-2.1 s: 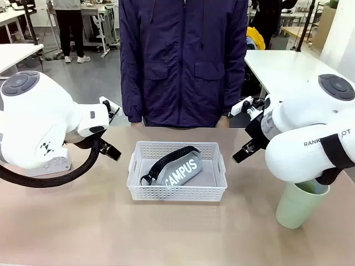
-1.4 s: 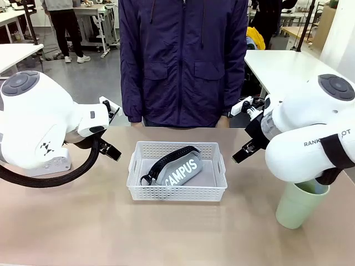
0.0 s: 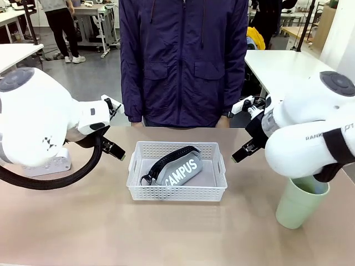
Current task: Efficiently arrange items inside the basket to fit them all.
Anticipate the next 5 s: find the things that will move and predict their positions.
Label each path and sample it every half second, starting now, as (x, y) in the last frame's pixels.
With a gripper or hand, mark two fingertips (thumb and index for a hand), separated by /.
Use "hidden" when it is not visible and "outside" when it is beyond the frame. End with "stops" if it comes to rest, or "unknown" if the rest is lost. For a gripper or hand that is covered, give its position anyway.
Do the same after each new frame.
gray CAMPUS pencil case: (175, 167) (175, 167) (175, 167) (175, 167) (187, 168) (199, 168) stops
hand on the left: (143, 133)/(139, 141) (143, 133)/(139, 141) (144, 123)/(141, 129) (165, 146)/(145, 161) (185, 155)/(170, 170) (205, 163)/(195, 178) (171, 122)/(167, 129) (142, 128)/(139, 135) (131, 135)/(128, 142) stops
hand on the right: (216, 131)/(220, 139) (216, 130)/(220, 138) (221, 123)/(224, 127) (187, 132)/(195, 147) (193, 137)/(201, 151) (199, 143)/(206, 154) (201, 122)/(205, 127) (202, 126)/(206, 133) (198, 129)/(202, 137) (205, 133)/(208, 140) (202, 131)/(206, 139)
robot's left gripper: (122, 158)/(103, 146) (90, 141)/(71, 140) outside/(2, 115) outside outside outside outside (37, 119)/(14, 134) (36, 136)/(1, 138) (41, 136)/(8, 140) (42, 142)/(9, 144)
robot's right gripper: (253, 146)/(234, 158) (281, 142)/(264, 141) outside outside outside outside stops

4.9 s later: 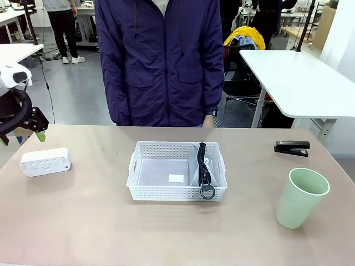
white power strip: (46, 162) (46, 162) (46, 162) (46, 162) (46, 162) (46, 162) (46, 162) (46, 162) (46, 161) (45, 160) (40, 154)
hand on the left: (129, 135)/(125, 142) (134, 134)/(131, 141) (150, 134)/(146, 141) (158, 131)/(154, 139) (158, 129)/(154, 136) (154, 130)/(150, 138) stops
hand on the right: (202, 131)/(206, 139) (201, 132)/(205, 139) (217, 131)/(220, 139) (224, 132)/(227, 140) (223, 133)/(226, 141) (220, 133)/(223, 141) (220, 133)/(223, 141) (219, 132)/(222, 140) stops
robot's left gripper: (41, 139)/(8, 143) (38, 149)/(12, 143) (30, 152)/(28, 134) (20, 154)/(28, 137) (29, 152)/(35, 135) (34, 161)/(40, 144) (44, 171)/(51, 155) (47, 172)/(54, 156) (51, 169)/(52, 164) (49, 169)/(51, 165) (45, 168)/(48, 160)

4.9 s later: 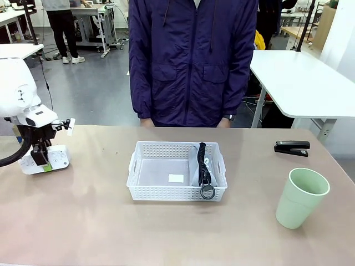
white power strip: (44, 160) (23, 134) (16, 125) (23, 123) (76, 128) (129, 133) (156, 144) (170, 156) (164, 164) (162, 168) (162, 169)
robot's left gripper: (47, 170)/(50, 162) (30, 146)/(34, 138) (20, 130)/(23, 120) (21, 132)/(24, 122) (63, 141)/(67, 130) (137, 145)/(138, 132) (171, 161)/(167, 151) (177, 165)/(172, 156) (168, 179)/(164, 169) (169, 181)/(161, 163) (169, 182)/(162, 164)

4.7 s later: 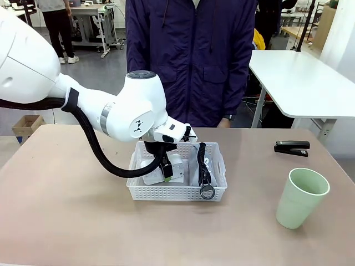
white power strip: (162, 169) (162, 169) (162, 169) (162, 169) (164, 169) (174, 169) (185, 170) stops
hand on the left: outside outside outside (158, 121)/(153, 128) (155, 150)/(143, 167) (164, 146)/(156, 162) (173, 141)/(169, 157) (163, 130)/(160, 140) (153, 128)/(150, 135) (143, 130)/(140, 138) (136, 131)/(133, 139)
hand on the right: (217, 132)/(220, 140) (216, 131)/(219, 139) (211, 127)/(214, 134) (194, 115)/(194, 125) (175, 133)/(180, 152) (176, 124)/(180, 143) (176, 116)/(180, 133) (210, 125)/(214, 136) (219, 129)/(223, 137) (212, 129)/(215, 137) (206, 129)/(210, 137)
robot's left gripper: (169, 180)/(163, 167) (170, 182)/(162, 164) (170, 163)/(162, 143) (90, 124)/(86, 113) outside/(2, 126) (7, 124)/(15, 139) stops
robot's right gripper: outside outside outside outside outside outside outside outside outside outside (341, 123)/(328, 117)

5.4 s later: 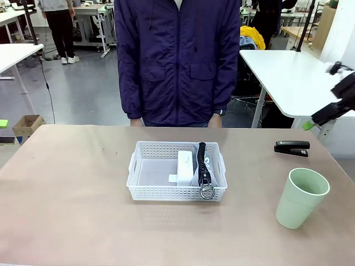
hand on the left: (143, 130)/(139, 137) (158, 129)/(154, 136) (162, 129)/(158, 137) (160, 129)/(156, 137) (156, 130)/(152, 138) (153, 130)/(149, 138) (152, 131)/(148, 139) stops
hand on the right: (208, 129)/(212, 136) (220, 130)/(223, 137) (227, 131)/(230, 139) (225, 132)/(229, 139) (221, 132)/(224, 139) (217, 132)/(220, 140) stops
robot's right gripper: (317, 125)/(303, 127) (303, 130)/(286, 130) (302, 130)/(284, 131) (301, 133)/(290, 143) (295, 131)/(294, 146) (294, 129)/(292, 143) (295, 137)/(296, 152) (292, 140)/(294, 155) (292, 144)/(294, 155) (293, 148)/(294, 153) (293, 148)/(295, 153)

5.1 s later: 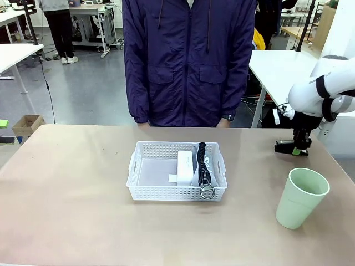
black stapler: (292, 147) (305, 132) (314, 138) (324, 143) (301, 136) (271, 126) (207, 144) (168, 155) (151, 155) (152, 156) (155, 158)
robot's right gripper: (294, 147)/(295, 153) (308, 135)/(307, 140) (337, 147)/(336, 151) (329, 147)/(328, 152) (321, 131)/(318, 137) (280, 121)/(275, 128) (204, 153)/(198, 160) (162, 157)/(156, 163) (157, 157)/(151, 162) (157, 158)/(151, 163) (160, 161)/(153, 165)

